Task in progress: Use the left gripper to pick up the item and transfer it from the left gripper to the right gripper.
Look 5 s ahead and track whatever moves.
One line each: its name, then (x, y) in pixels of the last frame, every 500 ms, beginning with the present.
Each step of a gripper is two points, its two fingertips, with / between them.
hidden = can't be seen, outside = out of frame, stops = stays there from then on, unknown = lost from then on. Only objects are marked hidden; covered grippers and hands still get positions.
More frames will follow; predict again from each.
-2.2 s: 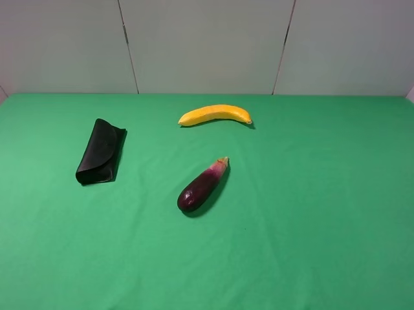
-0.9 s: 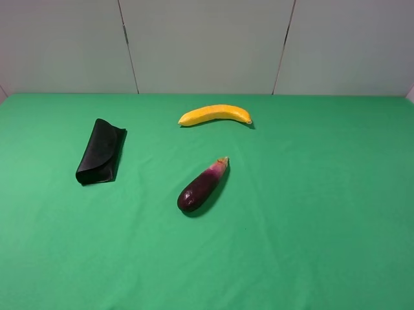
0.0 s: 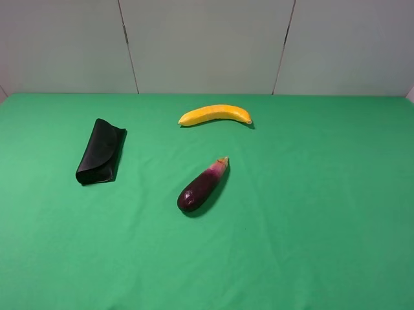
left gripper: outside outside (23, 152)/(0, 157) (60, 159)/(4, 165) (87, 165)/(29, 171) (109, 166)/(55, 172) (118, 169)/(68, 173) (121, 172)/(74, 176) (116, 171)/(78, 174) (110, 169)/(80, 170) (109, 166)/(78, 167)

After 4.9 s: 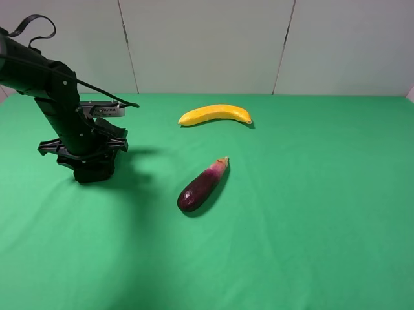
black leather glasses case: (100, 151) (94, 139) (85, 125) (82, 113) (114, 120) (156, 133) (189, 137) (212, 135) stops
left gripper: (110, 169)/(80, 170) (104, 158)/(71, 157) (93, 144)/(57, 140) (87, 134)/(51, 125) (112, 143)/(84, 129) (141, 159)/(125, 136) (161, 166)/(156, 137) (177, 161)/(177, 132) stops
right gripper: outside outside outside outside outside outside outside outside (390, 174)/(409, 182) (313, 143)/(343, 152) (285, 133)/(309, 141)

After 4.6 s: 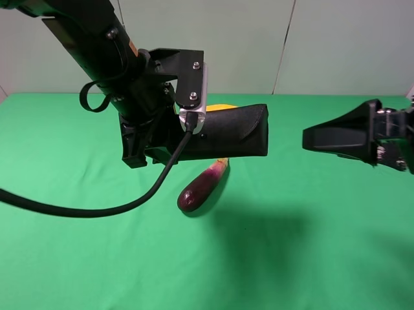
left gripper: (179, 160)/(179, 130) (179, 160)/(179, 130) (179, 159)/(179, 129) (181, 158)/(181, 128) (181, 158)/(181, 128) (180, 158)/(180, 128) (178, 159)/(178, 129) (180, 161)/(179, 125) (184, 167)/(181, 114) (180, 163)/(175, 105) (147, 141)/(135, 77)
right gripper: (303, 139)/(335, 149) (282, 132)/(306, 140) (265, 125)/(282, 132) (246, 120)/(262, 127) (223, 125)/(240, 128) (222, 130)/(234, 129) (229, 129)/(233, 125) (229, 130)/(233, 126) (230, 134)/(234, 130) stops

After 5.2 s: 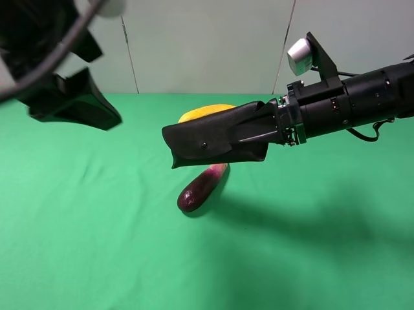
black leather glasses case: (217, 136) (217, 136) (219, 138) (220, 140) (221, 142) (222, 143) (227, 140) (244, 124) (275, 120) (309, 119) (330, 124)
left gripper: (120, 123)/(101, 55) (16, 92)/(4, 11) outside outside outside outside outside outside outside outside outside
right gripper: (230, 134)/(234, 130) (230, 134)/(234, 130) (232, 137)/(236, 132) (234, 139)/(238, 135) (235, 141)/(239, 136) (235, 141)/(239, 136) (237, 139)/(243, 134) (249, 124)/(257, 119) (276, 120)/(286, 116) (305, 120)/(317, 116) (323, 126)/(337, 122)

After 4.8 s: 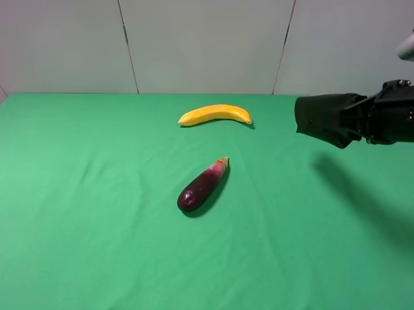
black leather glasses case: (329, 119) (331, 132) (332, 142) (320, 162) (295, 201) stops
right gripper: (323, 119)/(336, 116) (324, 135)/(338, 131) (324, 147)/(339, 142) (317, 150)/(342, 145) (306, 152)/(357, 147) (306, 147)/(356, 141) (308, 129)/(358, 123) (325, 115)/(378, 109) (356, 110)/(413, 105) outside outside

